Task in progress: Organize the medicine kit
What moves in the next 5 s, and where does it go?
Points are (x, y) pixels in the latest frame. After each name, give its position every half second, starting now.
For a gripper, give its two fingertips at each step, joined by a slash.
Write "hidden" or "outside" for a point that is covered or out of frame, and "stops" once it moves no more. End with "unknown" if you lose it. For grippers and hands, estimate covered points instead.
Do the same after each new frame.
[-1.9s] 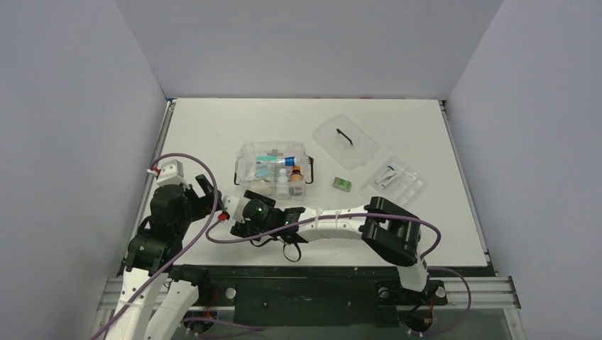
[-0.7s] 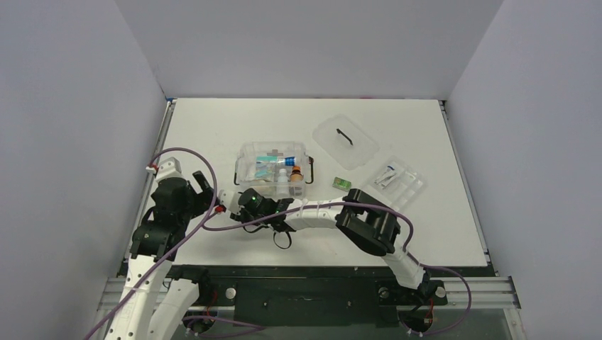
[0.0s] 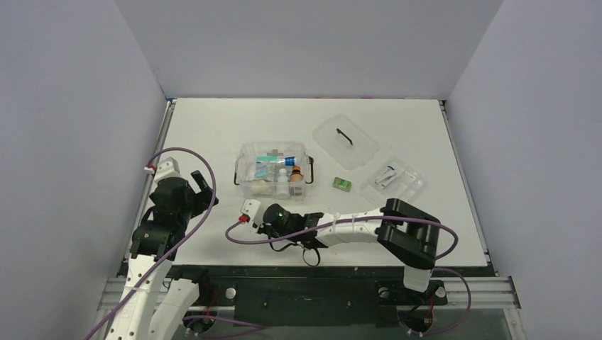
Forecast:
clear divider tray with supplies: (394, 183) (394, 183) (394, 183) (394, 183) (394, 183) (394, 184) (389, 186) (375, 189) (355, 198) (349, 202) (348, 203)
robot's right gripper: (266, 225)/(267, 223) (299, 221)/(301, 219) (354, 195)/(356, 194) (375, 195)/(377, 195) (383, 198)/(385, 198) (379, 203)/(381, 202) (371, 202)/(373, 201) (353, 204)/(354, 204) (334, 216)/(336, 215) (334, 219)/(341, 215) (334, 215)/(341, 212)

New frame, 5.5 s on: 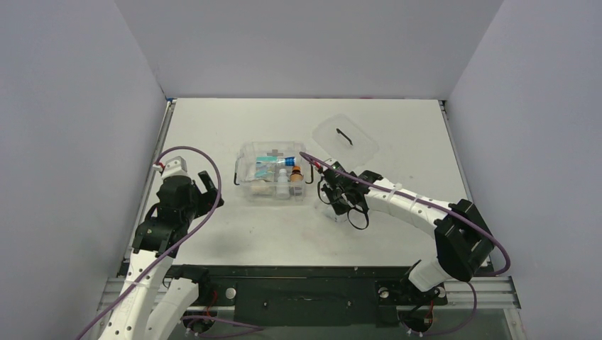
robot's right gripper: (336, 210)/(337, 210) (333, 216)/(333, 216) (330, 203)/(334, 201) (337, 172)/(348, 170) (326, 176)/(338, 171) (321, 177)/(332, 173) (324, 179)/(330, 177) (322, 178)/(326, 176) (328, 160)/(333, 159) (343, 177)/(348, 177) (336, 191)/(340, 190)

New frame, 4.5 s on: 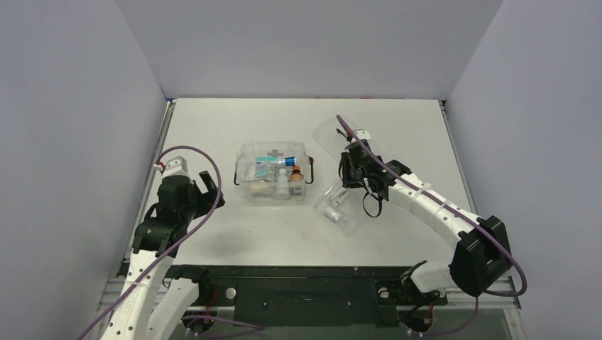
robot's right gripper: (344, 179)/(349, 178) (333, 192)/(338, 192) (301, 169)/(306, 167) (278, 160)/(282, 159) (282, 176)/(286, 174) (282, 178)/(290, 175) (282, 165)/(293, 162) (320, 133)/(332, 133) (326, 144)/(336, 145) (320, 158)/(328, 159) (312, 160)/(320, 161)

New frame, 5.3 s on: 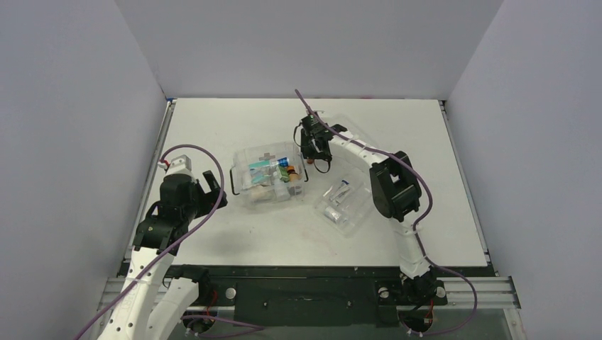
robot's right gripper: (304, 157)/(313, 158) (304, 158)/(313, 158) (302, 157)/(310, 157) (304, 160)/(310, 160) (306, 160)/(310, 160) (313, 162)/(317, 162) (329, 165)/(333, 165) (348, 176)/(352, 177) stops

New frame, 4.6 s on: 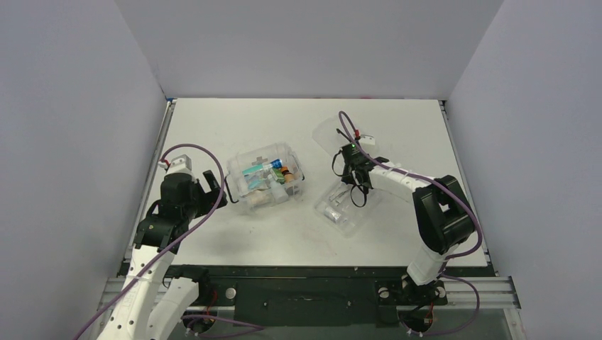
small green packet: (279, 176) (279, 176) (279, 176) (279, 176) (280, 175) (280, 175) (281, 175) (286, 180) (291, 184) stops
robot's left gripper: (200, 203)/(224, 193) (200, 203)/(224, 193) (199, 202)/(224, 193) (201, 203)/(226, 193) (212, 199)/(233, 189) (220, 192)/(235, 183) (227, 183)/(235, 179) (233, 179)/(236, 178) (242, 181)/(245, 180) stops
robot's right gripper: (348, 178)/(352, 179) (349, 178)/(355, 180) (347, 176)/(356, 178) (347, 179)/(357, 182) (349, 192)/(357, 193) (350, 197)/(358, 198) (349, 199)/(356, 200) (350, 204)/(356, 205) (356, 200)/(363, 202) (350, 197)/(356, 199) (344, 198)/(351, 201)

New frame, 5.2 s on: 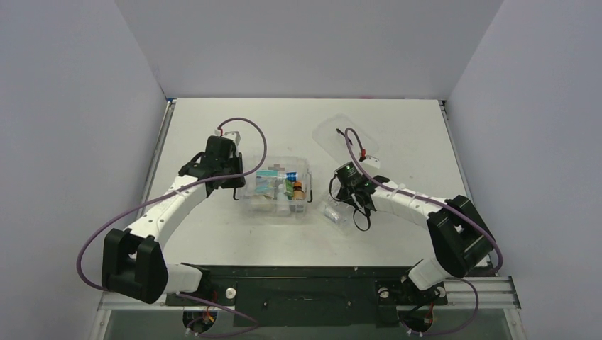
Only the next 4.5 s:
clear medicine box with black latches: (274, 185) (273, 186) (276, 189) (288, 193) (300, 197) (312, 200) (314, 202) (309, 199) stops
clear divider tray with supplies: (348, 203) (347, 202) (348, 201) (353, 197) (357, 192) (359, 188) (335, 194) (324, 195) (316, 192) (311, 195)
small green packet: (289, 189) (288, 190) (292, 192) (303, 197) (315, 202) (326, 207) (327, 213) hidden hidden hidden
small round red-orange tin: hidden hidden hidden hidden hidden (342, 169) (317, 178) (309, 180) (295, 186) (290, 190)
robot's left gripper: (241, 181)/(244, 181) (241, 181)/(244, 181) (245, 183)/(248, 183) (253, 187)/(257, 187) (269, 184)/(272, 184) (283, 185)/(286, 186) (275, 191)/(285, 194) (250, 174)/(262, 175) (234, 170)/(247, 169) (231, 169)/(245, 168)
robot's right gripper: (343, 196)/(349, 199) (346, 198)/(347, 198) (348, 198)/(349, 198) (364, 191)/(365, 191) (370, 185)/(371, 185) (356, 179)/(358, 178) (335, 183)/(336, 183) (327, 183)/(328, 182) (312, 185)/(313, 185) (306, 187)/(307, 186)

